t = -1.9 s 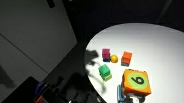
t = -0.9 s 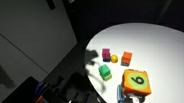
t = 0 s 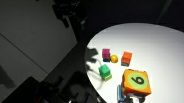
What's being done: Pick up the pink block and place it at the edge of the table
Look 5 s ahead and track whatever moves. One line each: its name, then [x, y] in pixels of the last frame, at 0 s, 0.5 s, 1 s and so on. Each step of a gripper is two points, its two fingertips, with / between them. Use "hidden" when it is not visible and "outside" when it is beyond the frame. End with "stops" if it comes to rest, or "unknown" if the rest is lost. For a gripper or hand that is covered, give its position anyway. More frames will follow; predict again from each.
gripper: [82, 30]/[69, 28] [88, 35]/[76, 33] [92, 41]/[80, 39] [99, 43]/[86, 42] [100, 43]/[87, 42] [100, 46]/[87, 44] [104, 51]/[92, 48] [108, 53]/[96, 50] [111, 52]/[99, 50] [112, 53]/[100, 51] [112, 53]/[101, 51]

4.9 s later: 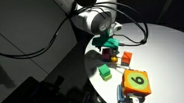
pink block: [106, 53] [106, 53] [105, 52] [101, 49] [96, 46] [91, 46] [88, 48] [88, 50] [88, 51] stops
gripper: [113, 53]/[101, 51] [111, 55]/[101, 53] [109, 54]/[102, 53] [106, 49]/[99, 48] [99, 46]/[93, 46] [94, 46]/[88, 46] [91, 48]/[85, 47] [91, 49]/[85, 49] [91, 51]/[85, 50] [92, 51]/[84, 50] [93, 46]/[84, 45]

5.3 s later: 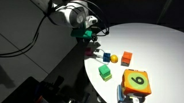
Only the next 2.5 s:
gripper: [94, 44]/[84, 43] [93, 43]/[83, 42] [89, 44]/[78, 43] [85, 44]/[72, 43] [83, 41]/[70, 40] [82, 40]/[69, 38]

